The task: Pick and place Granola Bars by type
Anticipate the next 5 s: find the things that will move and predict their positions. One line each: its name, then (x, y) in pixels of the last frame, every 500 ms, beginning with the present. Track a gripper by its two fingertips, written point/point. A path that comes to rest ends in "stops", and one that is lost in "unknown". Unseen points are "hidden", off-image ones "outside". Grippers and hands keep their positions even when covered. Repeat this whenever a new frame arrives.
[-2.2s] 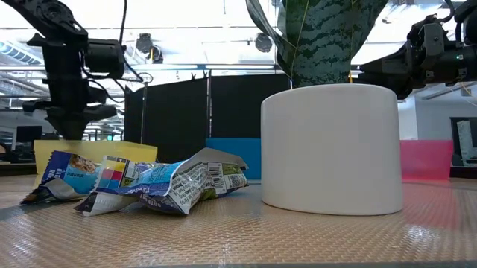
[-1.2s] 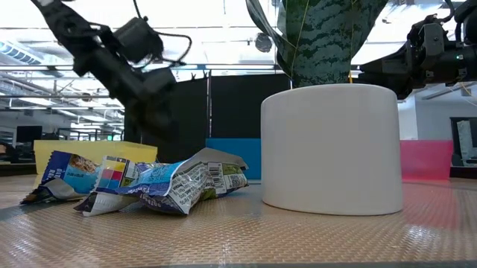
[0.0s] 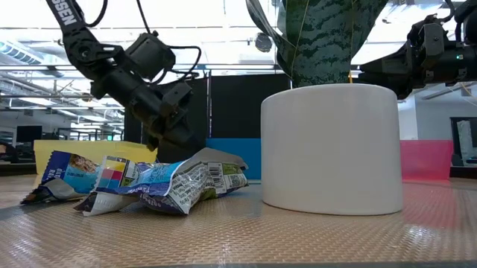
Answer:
red granola bar: hidden hidden (165, 170) (165, 170) (165, 170) (164, 170) (163, 167) (156, 149) (136, 111) hidden hidden
robot's left gripper: (202, 150)/(202, 150) (193, 174)/(193, 174) (163, 165)/(163, 165) (172, 159)/(176, 156) (168, 152)/(178, 147) (158, 157)/(169, 155) (159, 167)/(168, 166) (173, 156)/(173, 156) (143, 105)/(143, 105) (117, 133)/(117, 133) (117, 157)/(119, 157)

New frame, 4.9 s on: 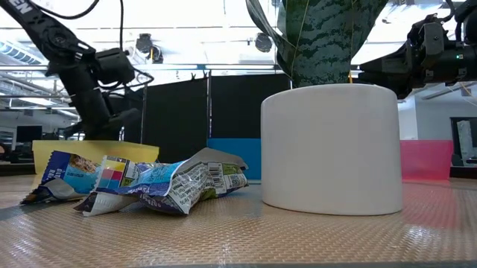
blue coconut granola bar: (76, 179) (76, 179) (76, 179) (76, 179) (76, 179) (89, 173) (112, 162) (172, 113) (225, 97) (233, 121) hidden
robot's left gripper: (118, 157)/(119, 157) (117, 157)/(122, 156) (149, 100)/(152, 92) (136, 82)/(134, 66) (133, 145)/(137, 134) (129, 175)/(134, 168) (137, 172)/(137, 171) (197, 77)/(197, 77) (235, 89)/(235, 89) (238, 110)/(241, 106) (225, 76)/(225, 69)

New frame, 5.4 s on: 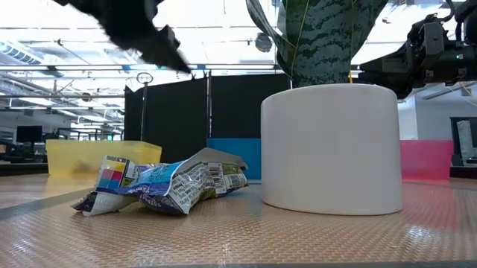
purple granola bar with colour squares: (127, 185) (127, 185) (125, 186) (123, 185) (122, 185) (126, 187) (128, 188) (127, 188) (127, 188) (136, 191) (154, 165)
blue and purple oatmeal granola bar: (186, 182) (186, 182) (186, 182) (186, 182) (186, 182) (188, 182) (192, 182) (192, 182) (192, 182) (195, 181) (199, 181)
robot's left gripper: (189, 67)/(180, 58) (179, 142)/(179, 133) (170, 164)/(170, 153) (167, 168)/(168, 159) (160, 171)/(161, 162) (174, 173)/(174, 172) (188, 131)/(188, 131) (155, 138)/(155, 120) (159, 168)/(163, 150) (173, 192)/(176, 175) (180, 158)/(179, 157)

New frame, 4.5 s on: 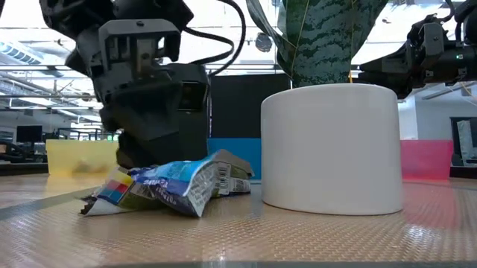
purple granola bar with colour squares: (136, 191) (154, 165) (209, 90) hidden hidden hidden hidden hidden hidden hidden hidden
blue and purple oatmeal granola bar: (195, 181) (199, 181) (195, 182) (195, 182) (195, 182) (195, 182) (195, 182) (195, 182) (198, 181) (232, 179) (254, 179)
robot's left gripper: (173, 192)/(176, 175) (180, 158)/(179, 157) (212, 78)/(212, 78) (239, 108)/(239, 107) (248, 122)/(251, 115) (235, 100)/(231, 89) (194, 143)/(180, 131) (197, 140)/(200, 108) (189, 171)/(200, 145) (215, 175)/(225, 137) (216, 190)/(227, 159)

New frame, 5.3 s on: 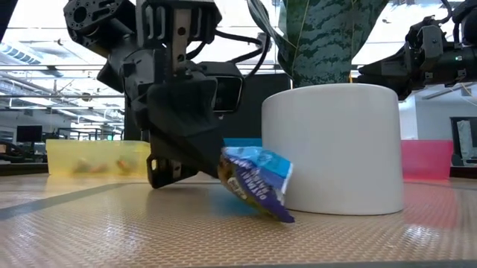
blue and purple oatmeal granola bar: (255, 180) (218, 173) (227, 182) (230, 181) (240, 181) (198, 164) (239, 103) (253, 129) (261, 145) hidden hidden
robot's left gripper: (221, 180)/(221, 178) (212, 184)/(212, 184) (216, 127)/(217, 119) (236, 189)/(249, 153) (247, 179)/(248, 173) (212, 150)/(212, 150) (234, 92)/(234, 92) (243, 119)/(243, 119) (264, 129)/(265, 126) (219, 91)/(222, 86) (164, 82)/(164, 77)

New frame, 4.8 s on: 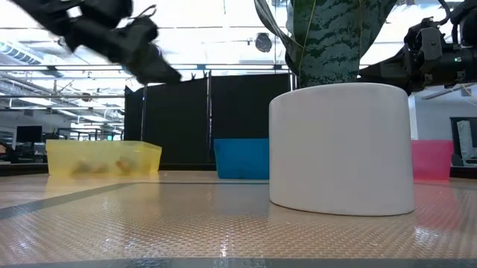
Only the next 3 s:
robot's left gripper: (183, 81)/(183, 77) (146, 81)/(145, 75) (137, 97)/(138, 92) (133, 95)/(133, 91) (130, 92)/(127, 87) (129, 97)/(126, 93) (129, 97)/(126, 93)

